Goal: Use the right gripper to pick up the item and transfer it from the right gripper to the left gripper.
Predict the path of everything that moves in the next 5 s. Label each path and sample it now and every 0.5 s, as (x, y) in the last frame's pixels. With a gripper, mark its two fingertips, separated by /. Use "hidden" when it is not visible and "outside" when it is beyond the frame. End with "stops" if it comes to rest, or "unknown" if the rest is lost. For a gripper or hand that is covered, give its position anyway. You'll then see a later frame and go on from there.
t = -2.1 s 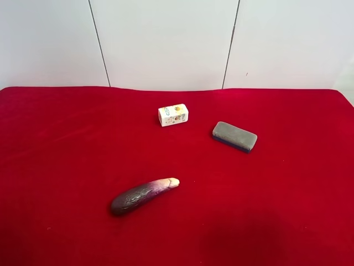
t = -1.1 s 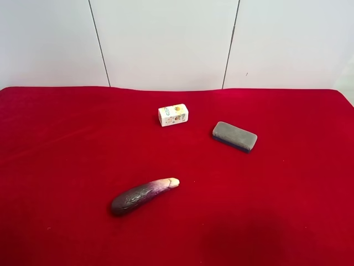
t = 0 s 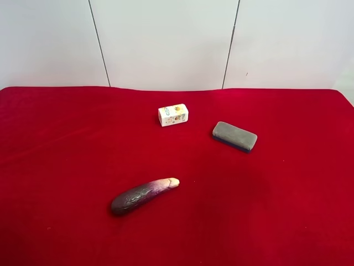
gray and blue board eraser: (235, 137) (235, 137) (235, 137) (235, 137) (235, 137) (235, 137) (235, 137) (233, 136) (231, 134) (228, 132) (217, 119)
right gripper: outside (294, 124)/(303, 107) (272, 132)/(281, 115) (250, 139)/(259, 123) (232, 147)/(243, 129) (231, 154)/(245, 134) (233, 160)/(248, 137) (234, 158)/(248, 137) (233, 154)/(245, 135) (232, 150)/(243, 134) (223, 138)/(233, 121)

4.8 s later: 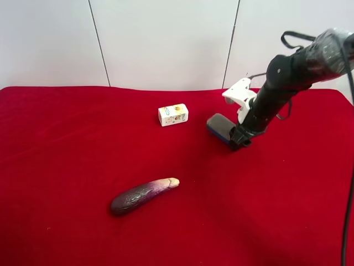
gray and blue board eraser: (226, 131) (199, 104) (162, 84) (144, 73) stops
right gripper: (231, 148)/(241, 132) (207, 124)/(217, 106) (167, 106)/(183, 87) (146, 97)/(165, 76) (143, 97)/(164, 76) stops
left gripper: outside outside outside outside outside outside outside outside (43, 62)/(0, 59) (71, 55)/(29, 52) (118, 44)/(77, 42)

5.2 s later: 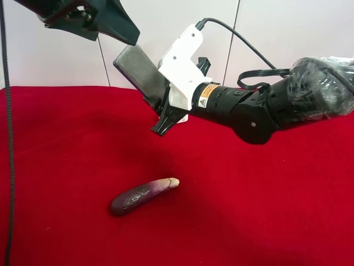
gray and blue board eraser: (142, 74) (142, 74) (142, 74) (142, 74) (145, 73) (145, 73) (145, 73) (147, 70) (148, 69) stops
right gripper: (143, 98)/(164, 77) (143, 98)/(164, 77) (143, 98)/(164, 77) (143, 98)/(164, 77) (144, 97)/(165, 76) (144, 97)/(165, 76) (144, 97)/(165, 76) (139, 100)/(170, 70) (142, 98)/(178, 68) (146, 94)/(182, 69) (146, 93)/(183, 69)
left gripper: (137, 40)/(96, 38) (148, 63)/(116, 58) (156, 69)/(126, 66) (150, 72)/(137, 70) (149, 71)/(142, 70) (150, 71)/(142, 69) (150, 70)/(142, 69) (151, 68)/(144, 68) (152, 67)/(144, 66) stops

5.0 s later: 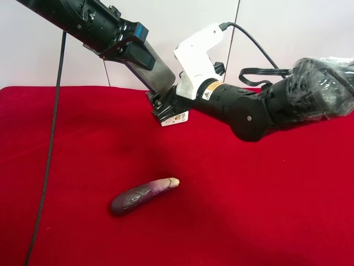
right gripper: (146, 93)/(183, 69) (145, 90)/(185, 66) (179, 104)/(223, 71) outside outside outside outside outside outside outside outside

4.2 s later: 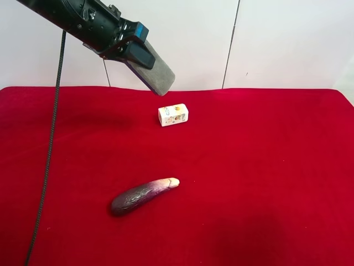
gray and blue board eraser: (149, 66) (149, 66) (149, 66) (149, 66) (141, 78) (133, 91) (125, 104) (116, 110) (111, 115) (110, 118) (110, 121)
left gripper: (153, 64)/(145, 64) (153, 64)/(145, 64) (153, 64)/(145, 63) (153, 64)/(145, 63) (145, 76)/(137, 75) (136, 89)/(129, 88) (128, 102)/(120, 101) (120, 108)/(112, 107) (116, 112)/(106, 112) (120, 110)/(101, 113) (125, 107)/(97, 114)

